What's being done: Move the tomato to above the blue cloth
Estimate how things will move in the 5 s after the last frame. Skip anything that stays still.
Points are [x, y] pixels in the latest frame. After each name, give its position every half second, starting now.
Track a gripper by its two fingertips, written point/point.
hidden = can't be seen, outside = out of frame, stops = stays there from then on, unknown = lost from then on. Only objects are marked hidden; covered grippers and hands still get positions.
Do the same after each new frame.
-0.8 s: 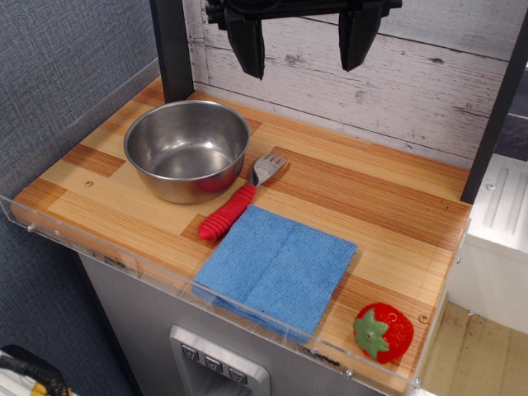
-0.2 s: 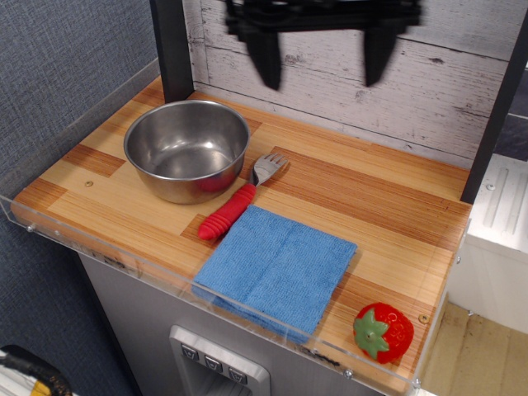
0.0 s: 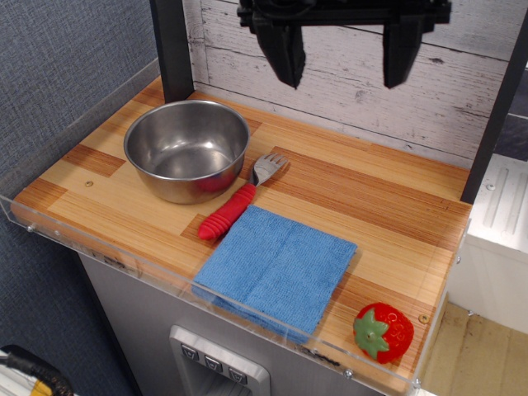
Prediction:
red toy strawberry (tomato): [384, 332] [384, 332] [384, 332] [384, 332] [384, 332] [384, 332] [381, 332] [376, 330] [371, 323] [368, 259] [362, 171]
black robot gripper: [295, 87]/[390, 87] [287, 165]/[381, 181] [296, 226]/[389, 253] [331, 261]/[422, 293] [335, 287]/[421, 320] [330, 311]/[412, 344] [328, 330]/[404, 362] [329, 341]/[398, 372] [329, 344]/[394, 371] [328, 288]/[396, 306] [324, 204]/[392, 214]

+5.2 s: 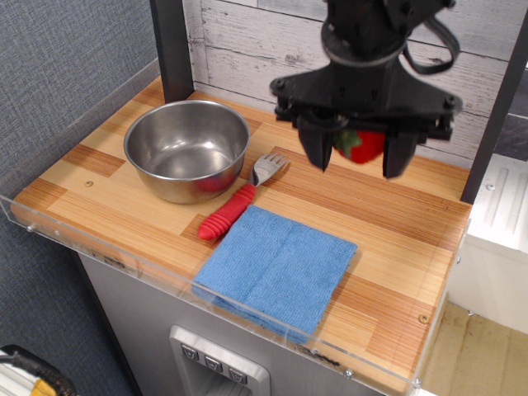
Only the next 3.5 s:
red toy strawberry (tomato): [360, 137] [361, 133] [367, 174] [366, 198] stops
black robot gripper: [323, 171]/[389, 177] [330, 164]/[388, 167] [339, 201]/[392, 206] [338, 223]/[391, 228] [333, 200]/[397, 204] [332, 146]/[402, 147] [331, 93]/[408, 90] [331, 50]/[412, 44]

